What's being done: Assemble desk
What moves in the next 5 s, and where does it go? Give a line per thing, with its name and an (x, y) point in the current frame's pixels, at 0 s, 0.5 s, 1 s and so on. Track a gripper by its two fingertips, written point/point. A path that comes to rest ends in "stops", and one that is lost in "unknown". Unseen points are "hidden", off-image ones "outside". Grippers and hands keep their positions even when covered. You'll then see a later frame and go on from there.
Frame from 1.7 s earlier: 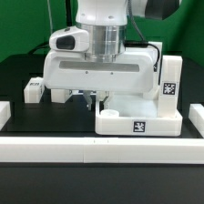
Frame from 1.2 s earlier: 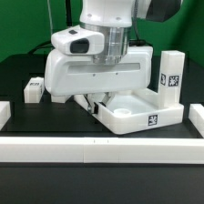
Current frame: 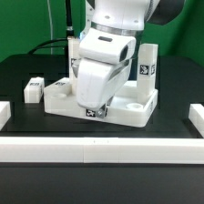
white desk top with two attached legs: (105, 97) (106, 101) (115, 104) (127, 108) (136, 110) (138, 110) (140, 111) stops
gripper: (102, 115)/(103, 114) (128, 119)/(128, 118) (134, 122)/(133, 120) (153, 135)/(152, 133) (162, 135)/(161, 134) (160, 130)/(154, 116) (122, 98)/(122, 82) (116, 98)/(119, 82) (89, 90)/(113, 80) (83, 87)/(117, 82) (42, 83)/(83, 80)

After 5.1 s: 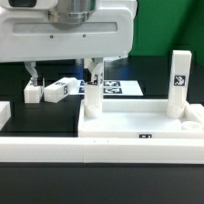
gripper: (42, 84)/(83, 80) (16, 80)/(56, 76) (9, 81)/(49, 77) (6, 85)/(40, 81) (8, 85)/(41, 82) (17, 84)/(47, 83) (26, 83)/(54, 82) (28, 89)/(55, 88) (30, 90)/(57, 91) (32, 90)/(60, 90) (37, 92)/(64, 93)

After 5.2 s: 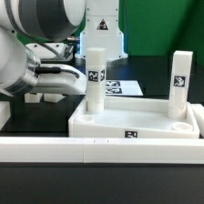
white desk leg: (60, 89) (60, 89) (60, 89) (60, 89) (60, 89) (57, 87) (54, 85) (49, 83) (39, 79) (33, 82) (32, 80)
white desk leg: (34, 90) (34, 89) (37, 86) (38, 85) stops
gripper: (36, 92)/(64, 93) (36, 93)/(63, 94) (38, 93)/(64, 95) (41, 93)/(66, 95) (43, 93)/(64, 95) (48, 93)/(59, 94) (41, 85)/(53, 85) (39, 86)/(52, 85) (25, 79)/(40, 78) (20, 71)/(36, 70) (12, 69)/(28, 70)

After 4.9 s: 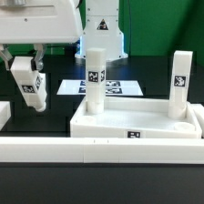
white desk leg: (29, 83) (44, 68) (57, 64) (70, 60) (120, 62) (149, 65) (173, 68) (185, 74) (191, 81) (192, 85) (191, 90)
gripper: (16, 69)/(32, 69) (31, 50)/(49, 50) (29, 50)/(48, 50) (61, 33)/(81, 33) (94, 33)/(115, 32) (135, 38)/(156, 37) (162, 42)/(183, 41) (173, 45)/(194, 44) (184, 54)/(202, 53) (185, 59)/outside (185, 64)/outside

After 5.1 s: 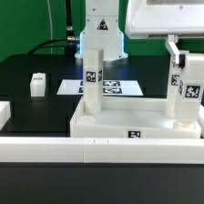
white desk top with two attached legs: (135, 109) (138, 110) (138, 110) (138, 110) (138, 110) (138, 110) (138, 110) (138, 110) (138, 110) (140, 111) (141, 113)
white desk leg: (191, 91) (194, 96) (195, 96) (195, 96) (195, 96) (195, 96) (195, 96) (195, 96) (194, 96) (196, 96) (197, 97)
gripper: (185, 66)/outside (189, 70)/outside (178, 70)/outside (173, 57)/outside (172, 60)/outside (172, 63)/outside (178, 66)/outside (190, 68)/outside (190, 68)/outside (189, 67)/outside (194, 68)/outside

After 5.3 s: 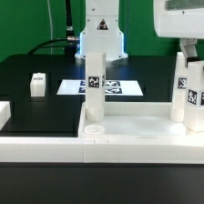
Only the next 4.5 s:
white desk leg: (199, 98) (199, 98) (199, 98) (199, 98) (198, 98) (197, 97) (194, 98) (194, 99) (196, 99) (199, 99)
gripper: (196, 69)/outside (188, 68)/outside (181, 69)/outside (177, 71)/outside (182, 71)/outside (190, 72)/outside (186, 73)/outside (182, 74)/(198, 76) (187, 73)/(197, 77) (186, 72)/(201, 79)

